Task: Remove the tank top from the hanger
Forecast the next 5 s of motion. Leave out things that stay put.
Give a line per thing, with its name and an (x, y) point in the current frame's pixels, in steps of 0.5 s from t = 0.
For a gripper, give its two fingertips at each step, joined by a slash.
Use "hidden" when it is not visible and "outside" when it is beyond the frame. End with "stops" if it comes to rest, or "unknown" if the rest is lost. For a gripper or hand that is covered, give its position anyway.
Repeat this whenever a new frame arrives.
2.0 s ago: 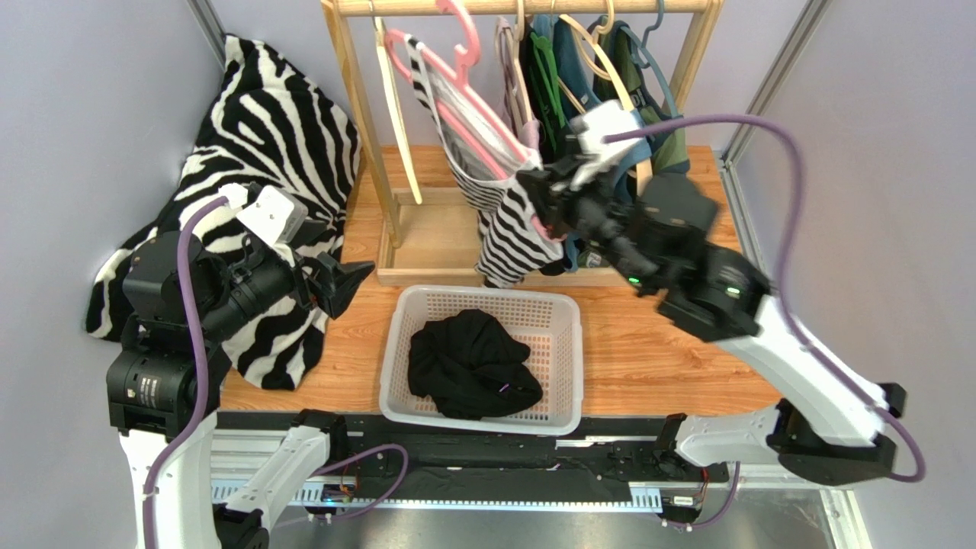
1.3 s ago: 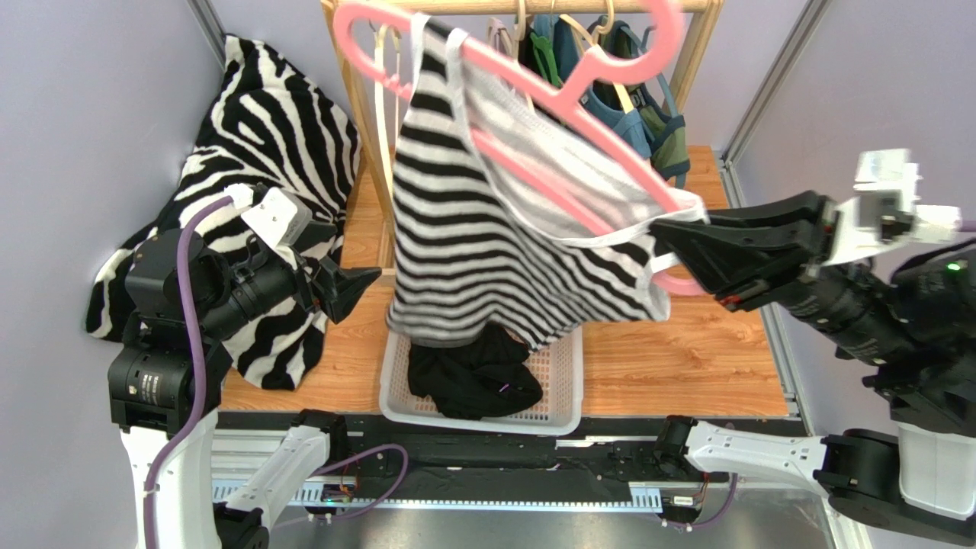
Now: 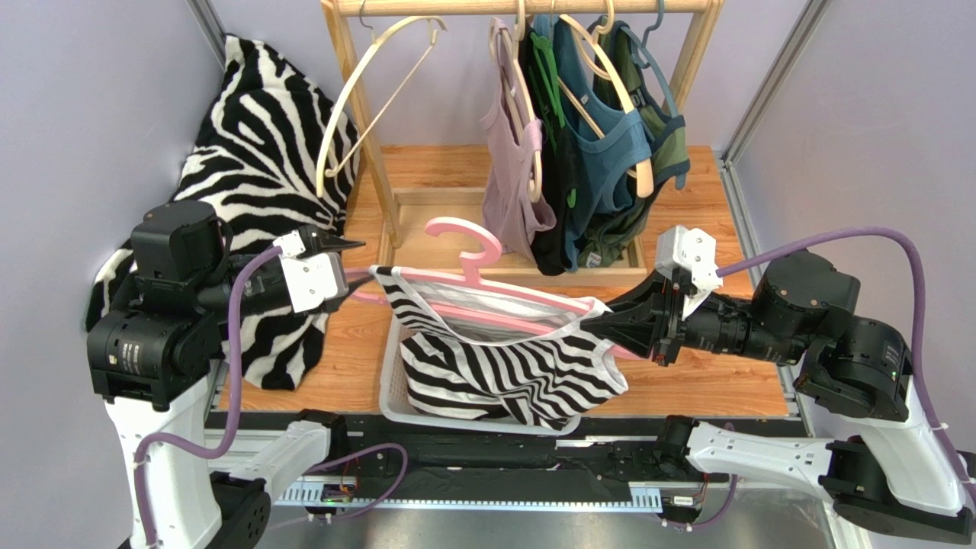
pink plastic hanger: (485, 294) (479, 294) (488, 296) (491, 294) (494, 291) (493, 296) (492, 296) (489, 296) (467, 295) (437, 292) (425, 288)
robot's left gripper: (365, 244)/(374, 276) (371, 246)/(375, 261) (361, 244)/(367, 271) (371, 248)/(377, 278) (343, 263)/(366, 329) (370, 255)/(383, 308) (395, 264)/(397, 285) (396, 277)/(397, 293) (411, 279)/(410, 297) (413, 282)/(412, 300) (408, 290)/(408, 291)
robot's right gripper: (579, 320)/(579, 317) (571, 316)/(572, 314) (586, 318)/(587, 315) (592, 316)/(593, 313) (587, 310)/(588, 307) (587, 317)/(587, 314) (585, 317)/(586, 314) (585, 316)/(585, 312) (565, 314)/(565, 311) (527, 305)/(527, 302) (529, 303)/(539, 270)

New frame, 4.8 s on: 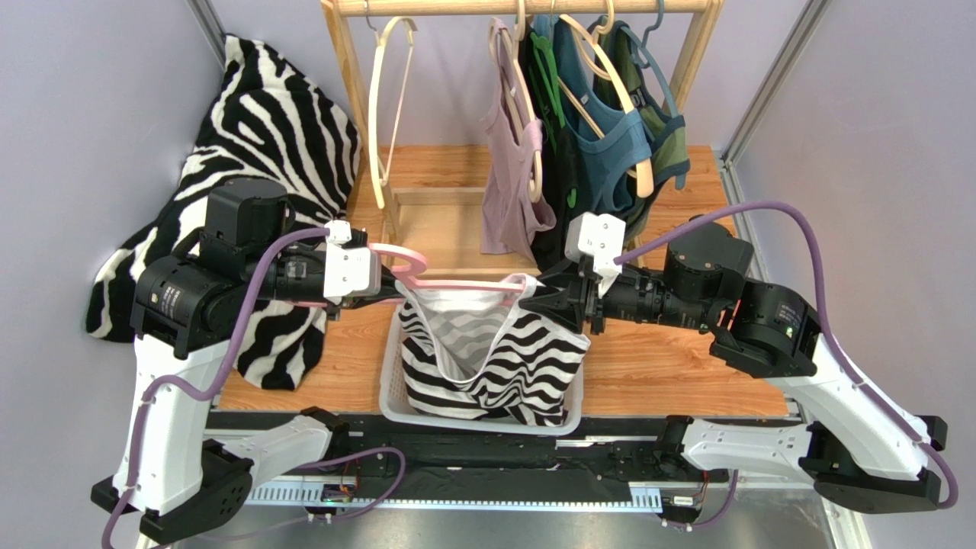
black-and-white striped tank top: (488, 357) (483, 352) (479, 352) (480, 351) (480, 351) (480, 349) (480, 349) (490, 345) (477, 340) (465, 358) (466, 368)
pink plastic hanger: (425, 290) (422, 285) (416, 288) (413, 290) (412, 291) (412, 290) (410, 293) (412, 293) (400, 276) (430, 265) (442, 281)
robot's left gripper: (412, 290)/(412, 292) (406, 290)/(406, 292) (402, 293)/(403, 295) (399, 295)/(400, 297) (399, 295)/(400, 297) (400, 294)/(400, 295) (398, 295)/(398, 297) (398, 295)/(399, 297) (388, 280)/(389, 282) (411, 271)/(412, 273) (432, 286)/(431, 288)
robot's right gripper: (520, 302)/(524, 285) (546, 296)/(555, 269) (532, 285)/(532, 285) (563, 281)/(563, 281) (598, 297)/(598, 297) (553, 323)/(569, 297) (538, 315)/(539, 314) (591, 298)/(591, 298) (577, 287)/(578, 287) (596, 307)/(620, 272) (535, 299)/(551, 258)

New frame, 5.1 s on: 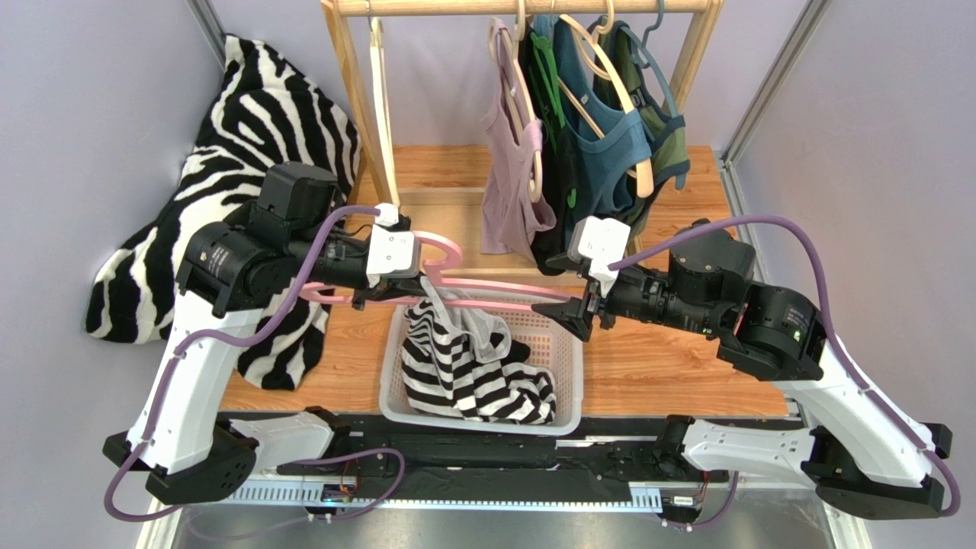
black-and-white striped tank top: (467, 371) (467, 371) (467, 357) (468, 346) (468, 340) (466, 335) (453, 332) (464, 353) (471, 371) stops
pink plastic hanger: (445, 287) (445, 290) (463, 271) (472, 252) (472, 248) (497, 257) (600, 284) (632, 243) (595, 219) (581, 198) (562, 175)
robot's left gripper: (432, 291)/(432, 293) (432, 292)/(432, 296) (384, 229)/(402, 282) (416, 251)/(435, 297) (442, 269)/(442, 272) (417, 239)/(417, 239) (418, 194)/(418, 194) (455, 292)/(455, 292) (439, 348)/(440, 363) (433, 321)/(438, 364) (427, 275)/(435, 329)
robot's right gripper: (533, 305)/(547, 263) (529, 303)/(529, 302) (553, 291)/(554, 290) (553, 287)/(553, 286) (544, 285)/(545, 284) (575, 297)/(575, 296) (700, 341)/(701, 340) (685, 302)/(686, 301) (672, 281)/(673, 280) (613, 259)/(614, 258) (622, 222)/(623, 222)

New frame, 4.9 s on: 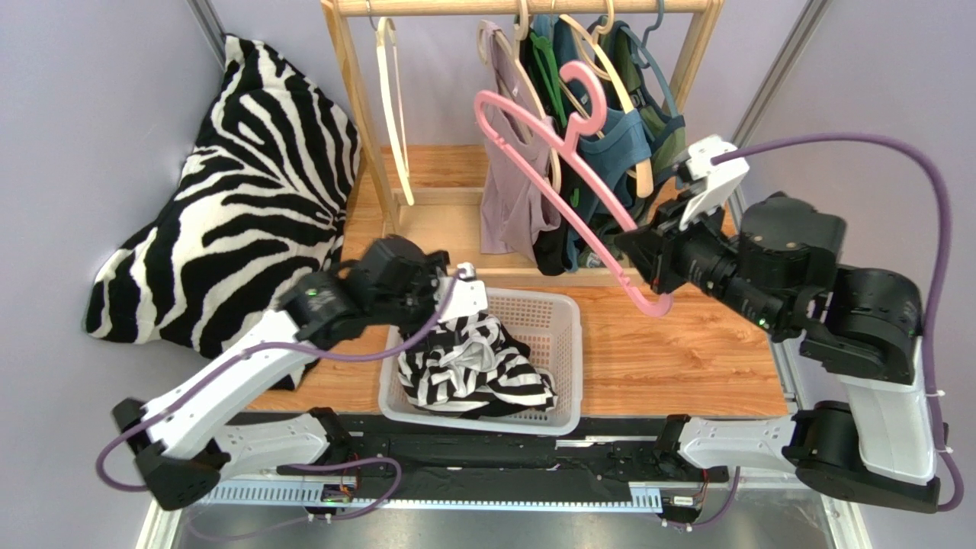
pink plastic hanger: (572, 183) (516, 138) (464, 108) (455, 94) (443, 88) (420, 87) (426, 90) (440, 85) (420, 93) stops
robot's left gripper: (435, 286)/(443, 336) (359, 250)/(375, 307) (266, 206)/(316, 257) (265, 217)/(317, 267) (268, 222)/(321, 272) (272, 225)/(324, 275) (292, 219)/(342, 269) (320, 199)/(366, 250) (325, 200)/(370, 252) (323, 203)/(369, 255) (318, 206)/(364, 259)
robot's right gripper: (620, 236)/(621, 235) (553, 187)/(555, 186) (475, 162)/(476, 161) (467, 132)/(468, 131) (454, 122)/(455, 122) (437, 122)/(438, 122) (431, 152)/(451, 147) (470, 138)/(524, 125) (493, 141)/(542, 131) (504, 133)/(547, 127) (518, 136)/(522, 135)

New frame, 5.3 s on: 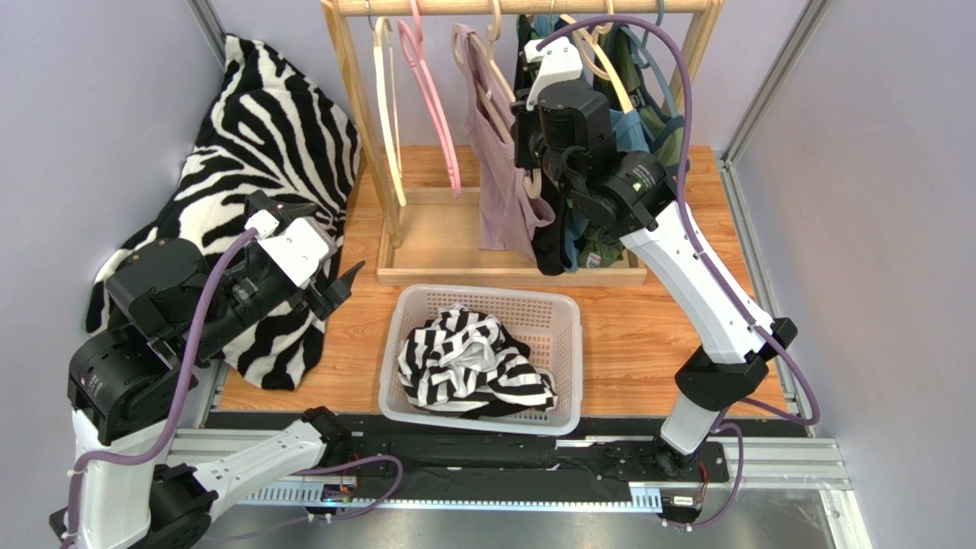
mauve tank top: (503, 151) (507, 153) (514, 158) (540, 176) (578, 206) (522, 244) (509, 303) (508, 328) (502, 339) (500, 345) (497, 348)
wide beige hanger: (500, 98) (513, 100) (527, 104) (559, 115) (605, 146) (531, 173) (503, 252) (499, 289) (495, 303) (489, 311) (479, 314)
robot's left gripper: (320, 208)/(365, 260) (320, 208)/(365, 260) (319, 208)/(364, 259) (320, 208)/(366, 260) (324, 211)/(368, 264) (314, 226)/(359, 279) (297, 247)/(338, 315) (364, 269)/(380, 331) (362, 272)/(374, 320) (363, 278)/(374, 319) (379, 290)/(381, 304)
robot's right gripper: (519, 129)/(522, 128) (547, 130)/(550, 130) (546, 132)/(549, 132) (617, 164)/(620, 162) (712, 231)/(714, 228) (628, 222)/(630, 219) (590, 279)/(591, 275) (593, 315)/(594, 312) (588, 317)/(589, 313) (580, 322)/(581, 319) (574, 321)/(574, 317)

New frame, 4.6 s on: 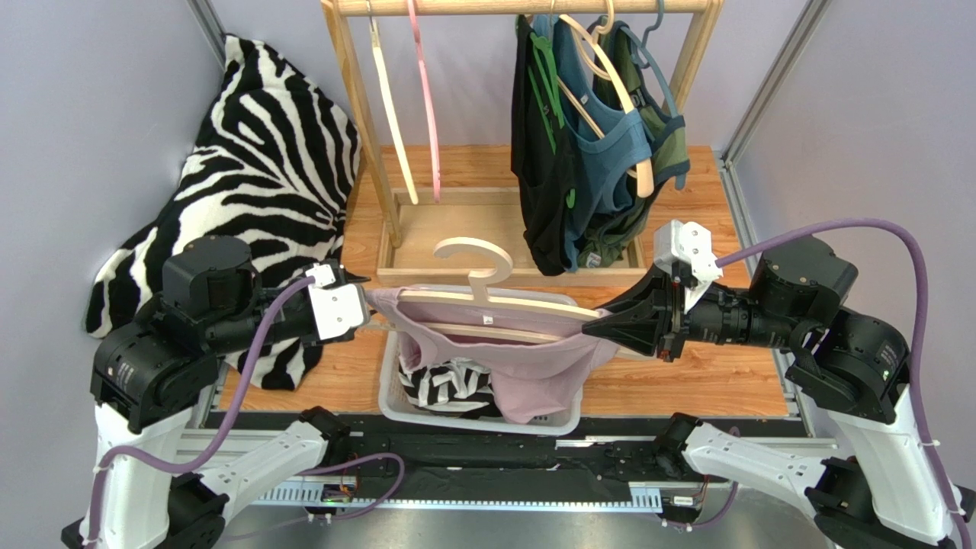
mauve tank top: (500, 346) (496, 349) (493, 355) (491, 352) (485, 335) (485, 333) (488, 329) (506, 323) (503, 324) (480, 342) (477, 355)
wide beige hanger: (488, 313) (476, 314) (443, 317) (435, 310) (429, 292) (428, 291) (424, 290) (426, 292) (425, 293) (429, 293) (448, 304)
robot's left gripper: (371, 280)/(378, 310) (384, 296)/(386, 309) (398, 303)/(400, 319) (395, 312)/(395, 312) (389, 303)/(389, 303) (388, 303)/(388, 303) (387, 305)/(387, 305) (383, 308)/(383, 308) (385, 309)/(385, 309) (383, 306)/(383, 306) (417, 313)/(417, 313)
robot's right gripper: (581, 323)/(581, 319) (570, 321)/(571, 317) (537, 320)/(537, 317) (536, 311)/(538, 297) (568, 314)/(576, 286) (546, 315)/(560, 287) (544, 273)/(550, 264) (565, 274)/(565, 274) (600, 244)/(600, 244) (583, 296)/(610, 273) (581, 298)/(599, 260)

